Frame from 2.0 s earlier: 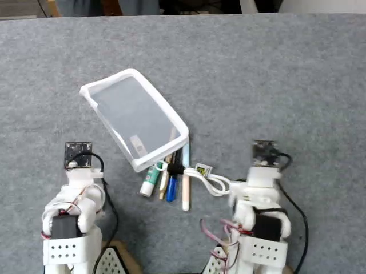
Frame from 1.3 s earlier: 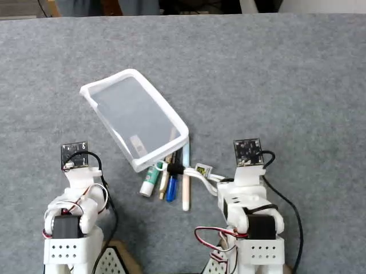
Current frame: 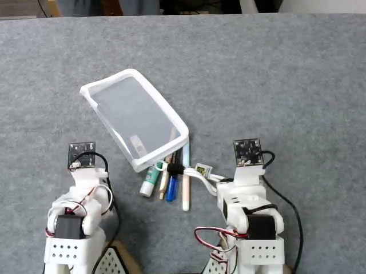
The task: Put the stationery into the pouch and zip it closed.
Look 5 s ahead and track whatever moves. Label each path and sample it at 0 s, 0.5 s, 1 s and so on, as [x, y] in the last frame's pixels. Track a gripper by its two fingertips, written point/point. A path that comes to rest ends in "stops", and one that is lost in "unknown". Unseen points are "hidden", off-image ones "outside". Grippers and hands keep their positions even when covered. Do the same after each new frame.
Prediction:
translucent white zipper pouch: [136, 119] [136, 119] [136, 119] [136, 119] [136, 119] [136, 119] [136, 118] [134, 113] [134, 113] [134, 111] [131, 106]
bundled white cable with black strap: [197, 178] [197, 178] [197, 178] [196, 179] [195, 179] [194, 179] [192, 180] [187, 183] [185, 182] [181, 178] [166, 159]
left gripper: [89, 192]/[100, 191] [89, 192]/[103, 190] [83, 192]/[93, 191] [80, 190]/[89, 189] [75, 184]/[83, 183] [73, 180]/[81, 179] [72, 176]/[79, 176] [71, 176]/[78, 176] [71, 176]/[78, 176] [71, 176]/[84, 175] [69, 171]/[102, 168]
right gripper: [235, 192]/[242, 192] [229, 174]/[240, 175] [205, 183]/[216, 179] [191, 180]/[202, 175] [189, 175]/[200, 170] [179, 172]/[191, 165] [168, 169]/[181, 160] [160, 164]/[172, 155] [159, 162]/[169, 155] [155, 156]/[162, 150] [141, 143]/[148, 136]

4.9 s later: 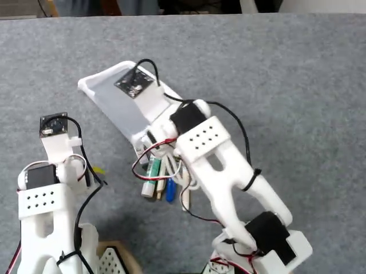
translucent white zipper pouch: [132, 106] [128, 108] [124, 110] [123, 111] [122, 112] [122, 113] [126, 112] [125, 113] [126, 114] stops
bundled white cable with black strap: [170, 162] [152, 148] [134, 133] [127, 128] [124, 126] [123, 127] [122, 124] [122, 124] [124, 121] [127, 119] [128, 118]
left gripper: [70, 174]/[104, 172] [64, 160]/[97, 152] [58, 147]/[91, 133] [58, 136]/[89, 122] [62, 127]/[92, 113] [66, 121]/[94, 107] [70, 128]/[97, 116] [66, 134]/[95, 120] [71, 136]/[101, 123] [76, 138]/[107, 126] [79, 139]/[111, 128]
right gripper: [144, 145]/[151, 138] [130, 134]/[138, 127] [117, 123]/[124, 115] [111, 117]/[119, 109] [108, 116]/[115, 108] [106, 118]/[113, 110] [105, 114]/[112, 106] [105, 114]/[112, 106] [108, 111]/[115, 103] [111, 109]/[118, 101] [113, 108]/[120, 100]

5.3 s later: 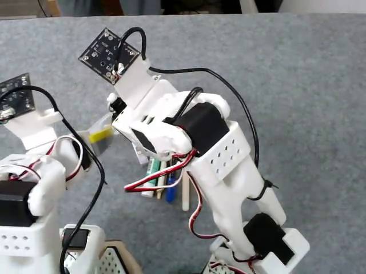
translucent white zipper pouch: [127, 116] [125, 117] [120, 117] [117, 118] [117, 118] [118, 119] [118, 121] [119, 122] [122, 128] [125, 135] [126, 133]
bundled white cable with black strap: [128, 118] [128, 118] [127, 119] [126, 120] [156, 111] [154, 120] [152, 129] [168, 141] hidden hidden hidden
left gripper: [80, 139]/[112, 130] [77, 140]/[106, 129] [77, 139]/[96, 131] [77, 139]/[81, 136] [77, 139]/[81, 136] [77, 139]/[81, 137] [77, 139]/[81, 137] [77, 139]/[82, 137] [79, 140]/[84, 140] [83, 145]/[87, 145] [83, 144]/[87, 145]
right gripper: [113, 108]/[120, 100] [113, 109]/[120, 101] [111, 110]/[118, 102] [109, 111]/[116, 103] [136, 95]/[143, 88] [142, 105]/[152, 93] [149, 115]/[161, 98] [155, 128]/[174, 92] [147, 148]/[162, 106] [147, 154]/[159, 110] [144, 165]/[153, 120]

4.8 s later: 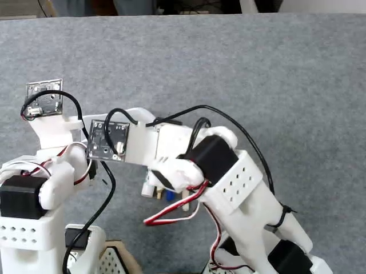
translucent white zipper pouch: [125, 132] [126, 134] [127, 135] [126, 136] [126, 136] [127, 136] [128, 136] [130, 137] stops
left gripper: [83, 144]/[87, 145] [83, 144]/[88, 146] [83, 144]/[92, 146] [83, 145]/[90, 147] [82, 146]/[87, 148] [82, 145]/[100, 148] [84, 144]/[110, 148] [91, 143]/[111, 148] [93, 142]/[102, 146] [93, 143]/[98, 145] [93, 143]/[97, 145]
right gripper: [145, 165]/[154, 119] [142, 164]/[150, 121] [145, 148]/[153, 132] [145, 147]/[151, 134] [144, 146]/[149, 137] [144, 146]/[148, 138] [145, 145]/[149, 136] [147, 146]/[151, 137] [147, 148]/[152, 139] [147, 148]/[152, 139] [148, 148]/[157, 114]

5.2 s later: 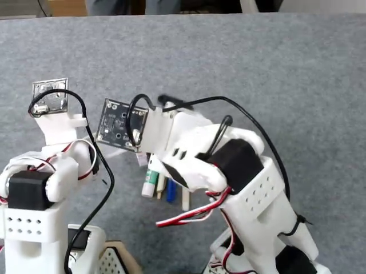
translucent white zipper pouch: [132, 137] [131, 138] [126, 139] [114, 135] [109, 133] stops
bundled white cable with black strap: hidden hidden [177, 153] [161, 148] [152, 146] [151, 147] [147, 148] [144, 148] [150, 147] stops
left gripper: [93, 143]/[97, 145] [93, 142]/[96, 145] [86, 140]/[90, 141] [75, 136]/[79, 136] [71, 136]/[75, 135] stops
right gripper: [148, 148]/[160, 98] [165, 132]/[199, 73] [198, 107]/[256, 72] [206, 115]/[262, 95] [192, 133]/[231, 119] [184, 138]/[208, 129] [181, 141]/[204, 133] [179, 145]/[199, 137] [180, 146]/[197, 139] [184, 144]/[196, 139] [186, 143]/[195, 140]

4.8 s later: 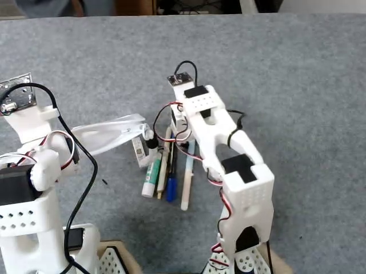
translucent white zipper pouch: [109, 134] [109, 134] [109, 134] [109, 134] [112, 136] [113, 138] [113, 138] [114, 139] [114, 140] [116, 144] [114, 140]
pastel blue and peach pen: [189, 172] [199, 172] [192, 150] [192, 120] [177, 99] [143, 100] [113, 95] [100, 102] [105, 108] [110, 116] [114, 144]
bundled white cable with black strap: [150, 148] [150, 148] [150, 148] [150, 148] [154, 150] [155, 151] [156, 152] [156, 152] [156, 153] [154, 159] [156, 157]
right gripper: [186, 143]/[196, 139] [185, 144]/[194, 141] [180, 120]/[188, 117] [181, 90]/[191, 87] [160, 67]/[173, 60] [126, 71]/[140, 59] [96, 67]/[110, 54] [76, 72]/[90, 60] [83, 78]/[97, 68] [93, 86]/[106, 75] [100, 91]/[144, 64]

